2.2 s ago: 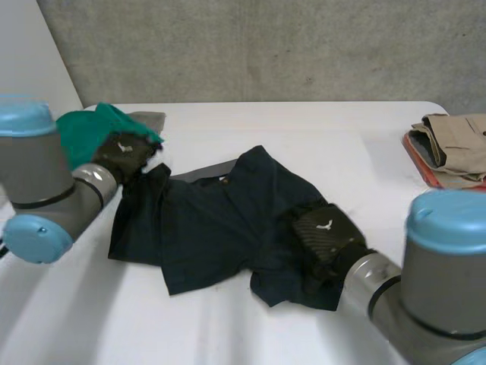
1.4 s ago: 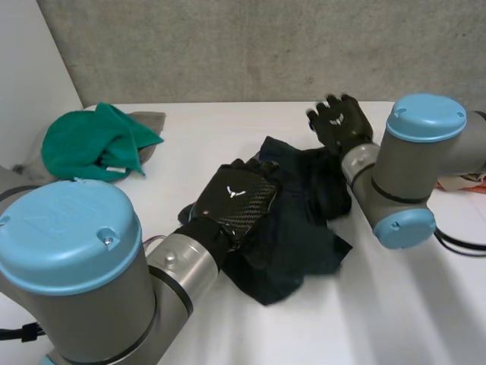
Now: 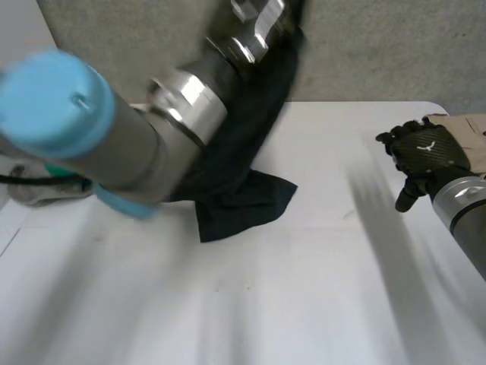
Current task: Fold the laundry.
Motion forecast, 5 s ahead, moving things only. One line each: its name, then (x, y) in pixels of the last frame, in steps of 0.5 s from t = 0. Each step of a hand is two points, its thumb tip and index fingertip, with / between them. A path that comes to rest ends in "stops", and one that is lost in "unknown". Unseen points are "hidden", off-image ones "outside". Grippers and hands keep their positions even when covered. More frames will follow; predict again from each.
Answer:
dark navy shorts: (237, 156) (244, 195) (251, 233) (252, 229) (253, 225) (254, 222) (254, 222) (254, 221) (254, 222) (257, 225) (269, 233)
left robot hand: (292, 32)/(299, 8) (237, 167)/(249, 133) (182, 303)/(200, 259) (184, 222)/(200, 167) (186, 142)/(201, 76) (181, 147)/(198, 78) (168, 280)/(189, 221) (167, 290)/(184, 245) (162, 258)/(183, 205) (177, 318)/(192, 265) (190, 328)/(206, 280)
right robot hand: (400, 208)/(378, 138) (373, 245)/(350, 189) (345, 281)/(322, 240) (344, 221)/(328, 171) (343, 161)/(333, 102) (346, 157)/(336, 98) (356, 235)/(336, 189) (363, 263)/(337, 224) (375, 269)/(343, 213) (365, 250)/(349, 223) (373, 248)/(356, 219)

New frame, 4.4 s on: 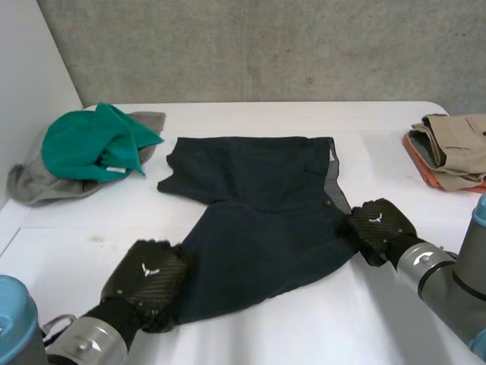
dark navy shorts: (254, 223) (267, 232) (279, 240) (288, 245) (293, 236) (294, 220) (290, 210) (293, 211) (298, 213) (301, 215) (310, 219)
left robot hand: (175, 316)/(190, 262) (188, 326)/(203, 277) (201, 336)/(216, 292) (208, 344)/(227, 304) (202, 268)/(221, 224) (212, 170)/(230, 123) (209, 172)/(235, 110) (201, 210)/(231, 142) (197, 213)/(222, 133) (193, 214)/(216, 133) (194, 212)/(216, 130)
right robot hand: (363, 251)/(347, 224) (371, 249)/(355, 220) (380, 246)/(363, 216) (391, 249)/(372, 216) (399, 240)/(379, 211) (383, 193)/(368, 162) (373, 194)/(361, 151) (395, 222)/(376, 179) (405, 212)/(385, 165) (404, 225)/(389, 176) (422, 192)/(408, 163)

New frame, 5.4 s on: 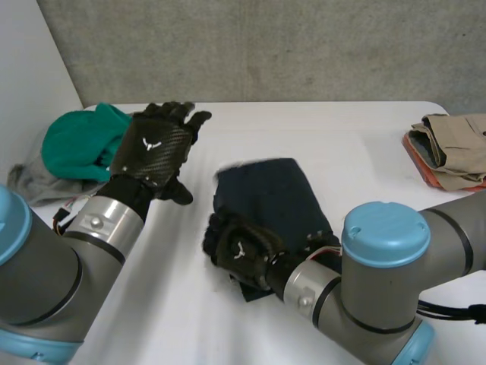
dark navy shorts: (275, 230) (273, 233) (270, 237) (268, 237) (260, 223) (376, 146) (463, 108) (462, 134) stops
green towel: (97, 144) (97, 144) (97, 144) (97, 144) (97, 144) (97, 144) (97, 144) (97, 144) (98, 144) (115, 115) (203, 141)
left robot hand: (189, 200)/(210, 115) (252, 194)/(267, 124) (237, 207)/(247, 155) (270, 183)/(332, 111) (279, 184)/(359, 115) (286, 175)/(365, 86) (293, 172)/(370, 68) (256, 113)/(329, 47) (155, 67)/(198, 50) (103, 98)/(115, 77) (190, 94)/(216, 53)
right robot hand: (229, 270)/(207, 243) (336, 190)/(314, 118) (326, 225)/(297, 165) (307, 268)/(284, 220) (290, 235)/(274, 197) (401, 161)/(388, 131) (484, 114)/(475, 87) outside outside (370, 214)/(335, 147) (390, 209)/(363, 139)

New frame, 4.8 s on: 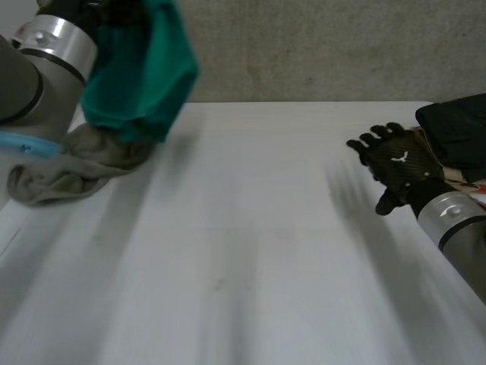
green towel: (138, 70) (300, 247) (292, 243) (292, 227) (296, 216) (299, 206) (304, 190) (311, 171) (316, 196) (321, 222) (320, 235)
left robot hand: (125, 21)/(143, 6) (286, 203)/(327, 123) (158, 210)/(189, 163) (173, 217)/(209, 161) (179, 217)/(208, 157) (184, 218)/(206, 152) (204, 226)/(218, 167) (233, 238)/(238, 195) (221, 250)/(235, 200) (209, 263)/(233, 206) (206, 262)/(236, 208)
right robot hand: (380, 211)/(349, 143) (406, 205)/(384, 134) (368, 313)/(320, 240) (359, 221)/(327, 179) (353, 171)/(330, 141) (347, 122)/(334, 103) (340, 74)/(331, 57) (333, 27)/(323, 6) (343, 68)/(335, 50) (354, 110)/(346, 95) (354, 137)/(346, 122)

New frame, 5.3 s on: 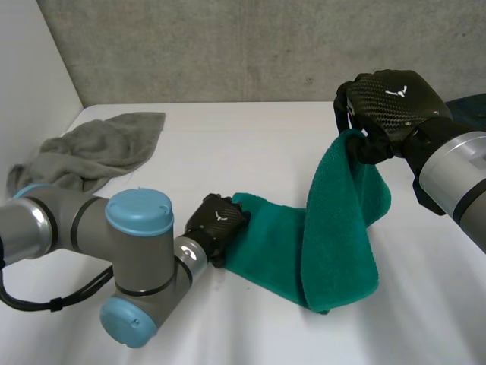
green towel: (317, 237) (311, 236) (316, 234) (311, 233) (302, 233) (300, 224) (308, 226) (311, 231) (309, 230) (308, 228) (297, 119)
left robot hand: (220, 263)/(248, 215) (232, 245)/(254, 205) (228, 248)/(254, 192) (229, 243)/(253, 190) (232, 233)/(251, 195) (231, 198)/(245, 170) (196, 194)/(207, 169) (169, 206)/(178, 182) (162, 207)/(171, 184) (156, 208)/(163, 186) (130, 80)/(136, 62)
right robot hand: (352, 147)/(343, 132) (348, 152)/(339, 139) (354, 141)/(345, 128) (352, 150)/(343, 137) (345, 172)/(337, 159) (346, 167)/(337, 154) (363, 162)/(351, 150) (384, 173)/(369, 161) (403, 186)/(386, 171) (423, 199)/(403, 182) (413, 90)/(398, 70)

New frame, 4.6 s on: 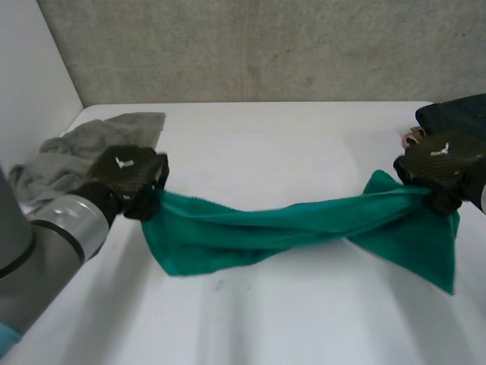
green towel: (308, 228) (295, 92) (280, 113) (265, 174) (263, 154) (265, 113) (264, 113) (258, 242) (258, 221) (258, 222) (293, 224)
left robot hand: (154, 208)/(162, 186) (124, 47)/(129, 31) (118, 75)/(123, 57) (119, 149)/(122, 129) (116, 140)/(119, 121) (112, 111)/(115, 92) (106, 133)/(112, 113) (104, 288)/(118, 266) (129, 198)/(139, 173) (128, 193)/(144, 123) (140, 203)/(158, 132)
right robot hand: (427, 202)/(406, 184) (410, 62)/(396, 42) (391, 110)/(382, 91) (373, 204)/(367, 188) (382, 180)/(375, 163) (399, 125)/(389, 107) (416, 122)/(402, 102) (422, 262)/(399, 242) (382, 186)/(366, 163) (407, 210)/(379, 155) (458, 212)/(442, 182)

